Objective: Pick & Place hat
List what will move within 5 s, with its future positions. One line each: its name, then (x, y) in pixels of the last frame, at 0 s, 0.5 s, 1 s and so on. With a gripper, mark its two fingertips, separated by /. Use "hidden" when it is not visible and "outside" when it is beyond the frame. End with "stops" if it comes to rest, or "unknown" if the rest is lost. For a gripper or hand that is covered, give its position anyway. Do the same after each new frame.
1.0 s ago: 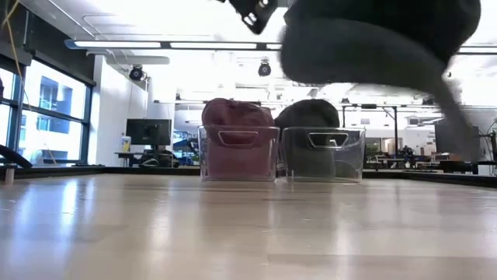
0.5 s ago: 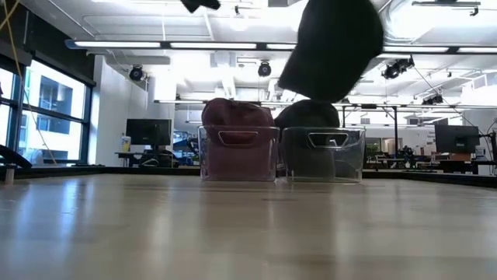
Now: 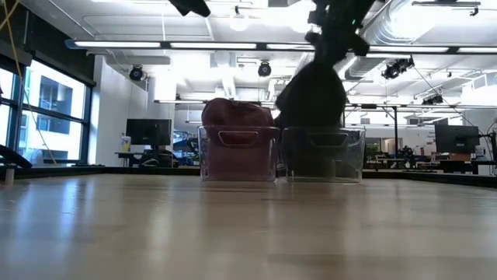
dark baseball cap: (312, 107) (311, 120) (312, 126) stops
robot's left gripper: (208, 15)/(208, 15) (207, 23)/(207, 23) (227, 13)/(227, 13) (243, 12)/(243, 12) (247, 68)/(247, 68) (192, 22)/(192, 22) (152, 43)/(152, 43) (137, 79)/(137, 79) (128, 65)/(127, 65) (128, 66)/(128, 66) (124, 68)/(124, 68)
robot's right gripper: (314, 72)/(313, 71) (315, 102)/(312, 100) (309, 74)/(309, 74) (329, 91)/(328, 94) (317, 97)/(317, 97) (333, 58)/(333, 58) (401, 24)/(401, 24) (416, 52)/(416, 52) stops

